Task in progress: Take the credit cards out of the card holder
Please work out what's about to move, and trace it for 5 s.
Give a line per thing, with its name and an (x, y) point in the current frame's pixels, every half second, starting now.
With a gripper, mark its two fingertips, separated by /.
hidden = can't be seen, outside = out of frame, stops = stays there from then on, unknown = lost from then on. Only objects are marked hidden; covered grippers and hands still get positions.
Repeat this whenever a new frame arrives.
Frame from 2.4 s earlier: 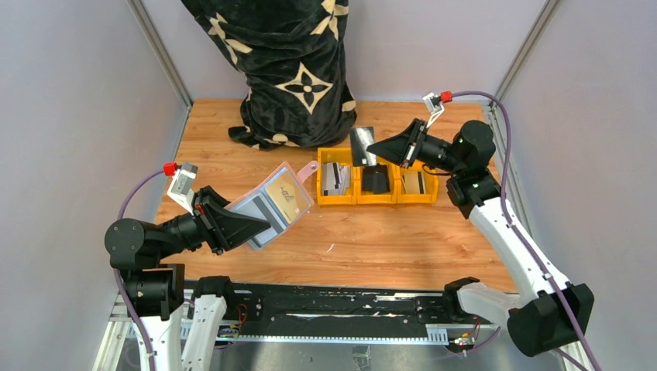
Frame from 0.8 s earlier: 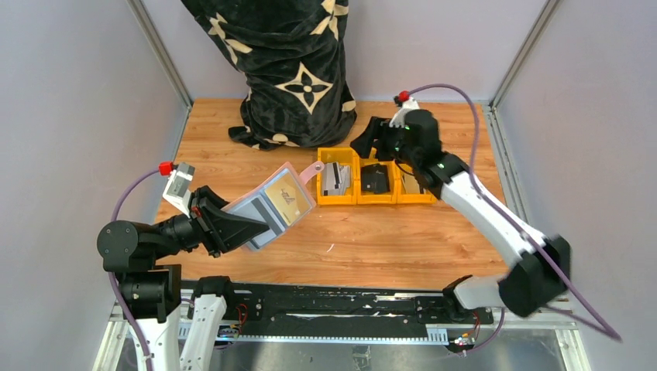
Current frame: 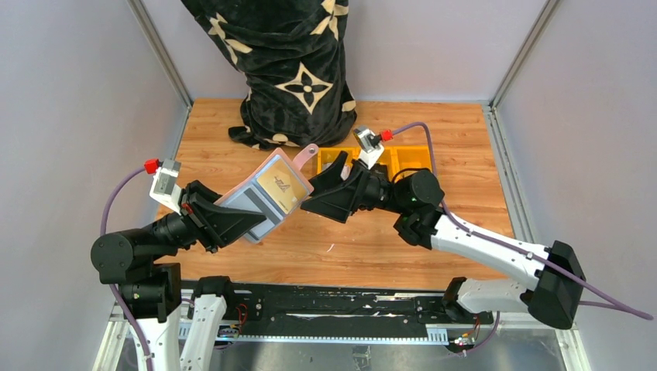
pink card holder with clear sleeves: (265, 195) (275, 208) (288, 228) (277, 229) (270, 229) (276, 225) (283, 226) (282, 233) (280, 235) (276, 228) (271, 220)
gold credit card: (281, 183) (284, 197) (290, 217) (280, 217) (272, 217) (271, 215) (273, 220) (270, 231) (269, 236) (270, 230) (271, 223)
robot's left gripper: (264, 207)/(264, 211) (261, 203)/(268, 220) (262, 207)/(269, 222) (270, 221)/(271, 223) (268, 211)/(268, 211) (266, 209)/(271, 217) (271, 221)/(273, 227) (273, 230)/(274, 233) (272, 223)/(272, 224) (267, 203)/(268, 203) (266, 199)/(266, 199)
robot's right gripper: (301, 203)/(295, 188) (288, 185)/(288, 184) (301, 221)/(301, 221) (278, 224)/(278, 224) (282, 235)/(279, 223) (282, 203)/(282, 203) (288, 231)/(288, 230) (282, 238)/(282, 238) (289, 219)/(290, 204) (284, 200)/(286, 192) (275, 205)/(278, 200)

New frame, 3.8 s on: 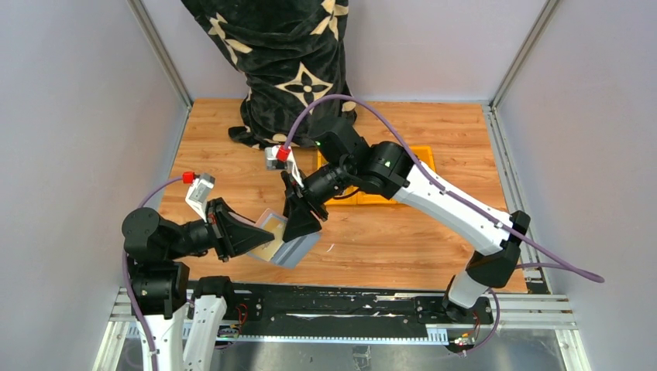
pink card holder with clear sleeves: (281, 238) (277, 230) (273, 222) (268, 215) (264, 207) stops
gold credit card: (269, 238) (270, 232) (271, 225) (272, 219) (273, 213) (275, 212) (275, 213) (284, 219) (326, 199) (384, 174) (414, 182)
robot's left gripper: (273, 232)/(274, 233) (268, 206)/(268, 206) (266, 200)/(267, 200) (264, 195)/(265, 196) (268, 201)/(269, 202) (269, 203)/(269, 203) (267, 202)/(267, 202) (267, 201)/(267, 202) (264, 198)/(264, 199) (264, 201)/(265, 202) (265, 204)/(266, 205)
robot's right gripper: (283, 238)/(281, 227) (297, 198)/(300, 185) (277, 205)/(280, 199) (267, 204)/(267, 203) (272, 207)/(272, 207) (282, 213)/(282, 213) (283, 211)/(283, 211) (291, 217)/(291, 217) (331, 206)/(331, 206) (390, 164)/(390, 164) (419, 159)/(419, 159)

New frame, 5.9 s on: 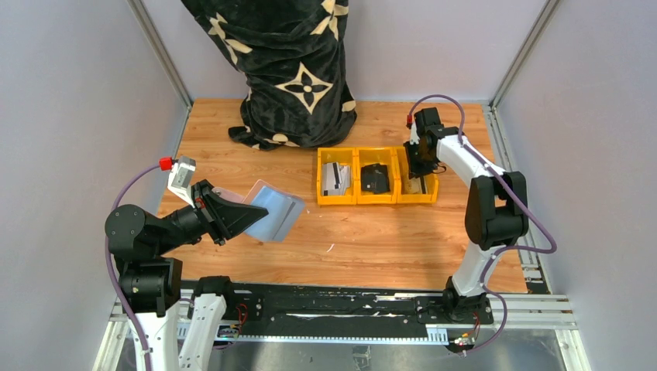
pink card holder with clear sleeves: (267, 210) (269, 212) (270, 213) (270, 216) (271, 221) (270, 213) (263, 207) (259, 208) (258, 210) (255, 205) (256, 202)
robot's left gripper: (266, 206)/(267, 207) (266, 206)/(267, 207) (268, 209)/(269, 210) (269, 213)/(270, 214) (268, 211)/(271, 218) (254, 208)/(264, 222) (247, 203)/(249, 205) (244, 201)/(245, 202) (255, 202)/(259, 206) (259, 200)/(259, 201) (261, 195)/(261, 195)
robot's right gripper: (411, 177)/(416, 176) (389, 143)/(411, 138) (319, 214)/(314, 185) (291, 240)/(282, 216) (274, 228)/(273, 225) (271, 212)/(272, 211) (268, 215)/(269, 213) (261, 211)/(261, 211) (258, 215)/(258, 215) (275, 224)/(272, 223) (296, 234)/(290, 228)

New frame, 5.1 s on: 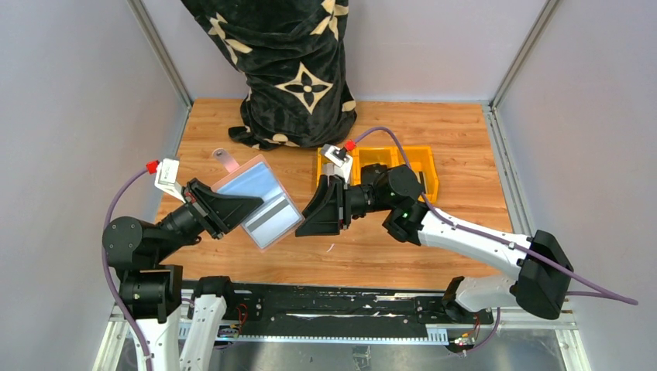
robot's right gripper: (295, 231)/(291, 226) (289, 222)/(288, 220) (283, 210)/(283, 206) (282, 206)/(281, 198) (298, 226)/(292, 213) (298, 225)/(292, 213) (293, 223)/(289, 214) (291, 223)/(285, 212) (291, 233)/(285, 222) (293, 235)/(292, 233) (290, 227)/(288, 223)

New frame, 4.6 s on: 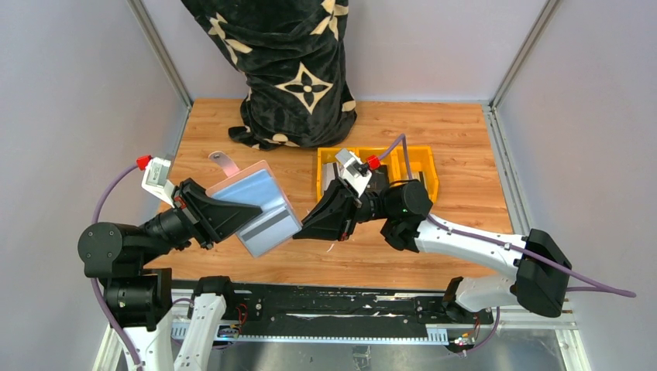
pink card holder with clear sleeves: (254, 207) (253, 205) (253, 205) (254, 209) (256, 211) (256, 211) (255, 211) (255, 216) (260, 227) (269, 230) (272, 228)
robot's left gripper: (260, 204)/(260, 205) (260, 203)/(260, 203) (260, 203)/(260, 203) (260, 203)/(260, 203) (262, 209)/(262, 210) (262, 207)/(262, 207) (261, 205)/(261, 206) (261, 207)/(261, 207) (252, 189)/(258, 199) (261, 198)/(265, 207) (266, 213)/(269, 221)
robot's right gripper: (292, 233)/(292, 232) (290, 226)/(288, 221) (290, 227)/(284, 217) (290, 221)/(279, 202) (280, 211)/(270, 191) (281, 216)/(265, 196) (277, 222)/(264, 209) (268, 218)/(267, 216) (267, 233)/(266, 232) (275, 229)/(274, 228) (277, 226)/(276, 224)

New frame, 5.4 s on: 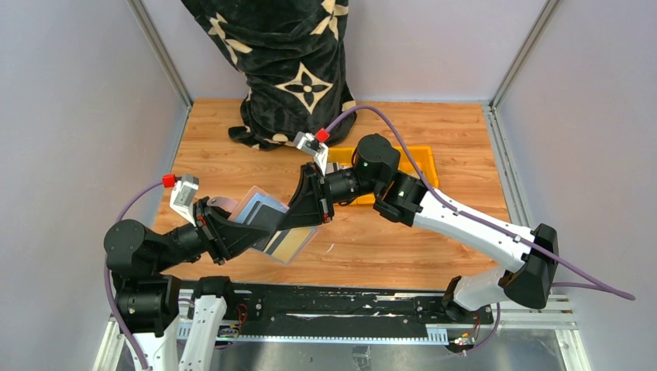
pink card holder with clear sleeves: (271, 224) (270, 212) (268, 212) (270, 210) (268, 199) (262, 189) (259, 187) (258, 187) (260, 191) (262, 195) (254, 195)
robot's left gripper: (267, 226)/(268, 229) (266, 216)/(266, 216) (266, 213)/(267, 215) (267, 212)/(267, 214) (263, 193)/(263, 194) (263, 192)/(264, 192) (264, 194)/(265, 195) (261, 194)/(262, 195) (263, 197)/(264, 199) (265, 201)/(266, 202) (263, 203)/(263, 204)
robot's right gripper: (277, 225)/(277, 223) (292, 239)/(285, 217) (289, 225)/(288, 223) (294, 232)/(291, 215) (316, 209)/(315, 187) (271, 211)/(270, 200) (269, 208)/(268, 200) (263, 200)/(263, 200) (267, 203)/(267, 203) (276, 208)/(276, 208) (282, 210)/(279, 207)

